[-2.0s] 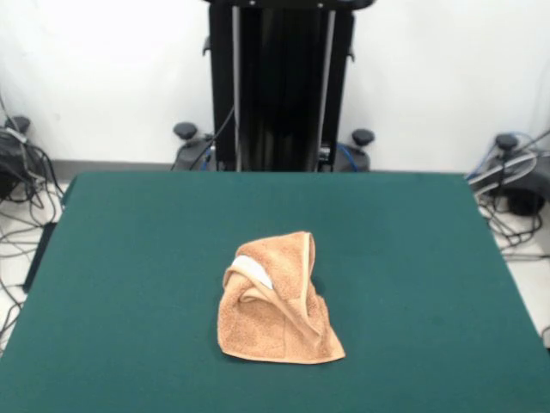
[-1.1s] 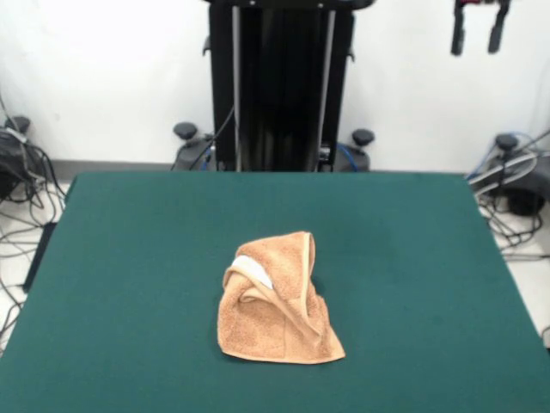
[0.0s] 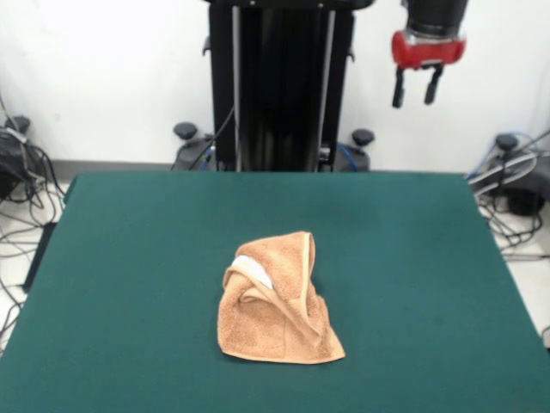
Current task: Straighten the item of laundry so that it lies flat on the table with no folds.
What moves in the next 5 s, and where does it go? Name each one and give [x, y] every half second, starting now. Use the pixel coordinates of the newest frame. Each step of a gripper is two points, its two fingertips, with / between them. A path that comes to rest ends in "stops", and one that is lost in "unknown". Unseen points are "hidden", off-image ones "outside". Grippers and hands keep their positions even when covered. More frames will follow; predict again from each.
gripper: [426, 104]/[404, 107] [416, 114]/[394, 117] [409, 115]/[387, 118] [399, 130]/[375, 133] [385, 174]/[360, 176] [388, 211]/[361, 212] [379, 220]/[351, 221] [368, 236]/[340, 237] [344, 253]/[317, 254] [333, 258]/[306, 259] [337, 258]/[309, 258]

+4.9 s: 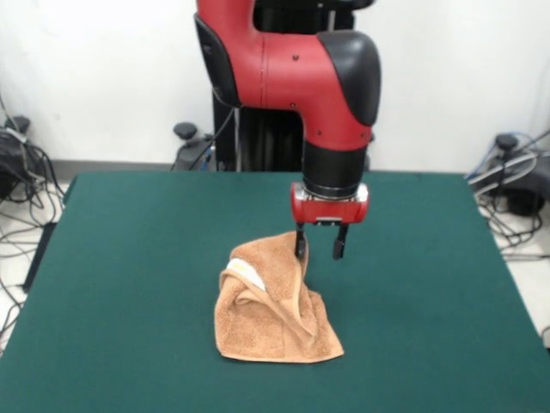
gripper: [335, 258]/[308, 259] [342, 252]/[314, 252] [336, 251]/[305, 250] [323, 261]/[293, 261] [323, 262]/[294, 262] [324, 270]/[296, 270] [318, 285]/[290, 285] [316, 289]/[287, 289] [313, 289]/[284, 289] [300, 286]/[269, 286] [297, 284]/[266, 284]

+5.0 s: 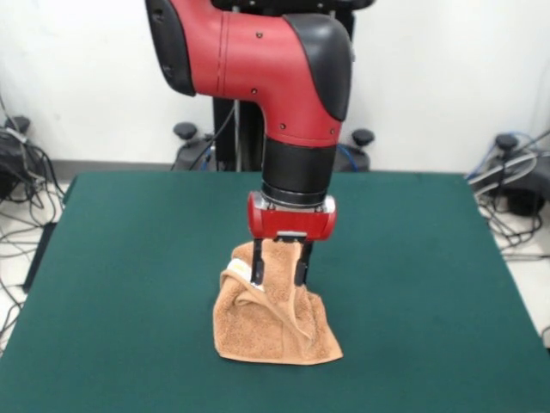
gripper: [297, 284]/[266, 284] [311, 283]/[281, 284] [315, 283]/[285, 284] [315, 283]/[286, 284] [320, 284]/[292, 285] [321, 291]/[293, 293] [299, 302]/[271, 304] [300, 305]/[272, 306] [310, 306]/[282, 308] [305, 307]/[276, 309] [300, 303]/[271, 305]

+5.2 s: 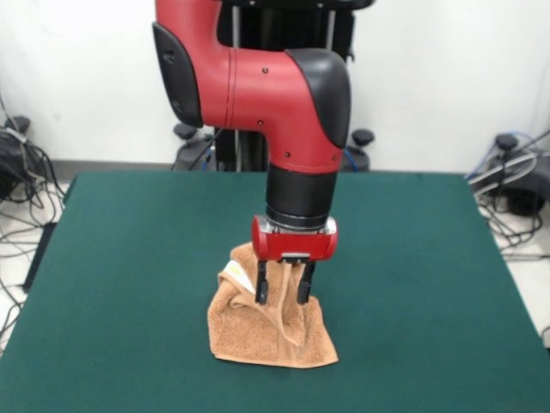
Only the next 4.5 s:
orange towel: [269, 309] [269, 309] [269, 309] [269, 308] [270, 307] [269, 307] [269, 307] [268, 307] [269, 305] [272, 298]
gripper: [300, 303]/[270, 304] [301, 304]/[271, 305] [304, 308]/[273, 309] [305, 308]/[277, 310] [306, 308]/[279, 311] [305, 310]/[277, 312] [304, 306]/[277, 308] [290, 306]/[286, 306] [291, 304]/[291, 304] [290, 265]/[289, 265]

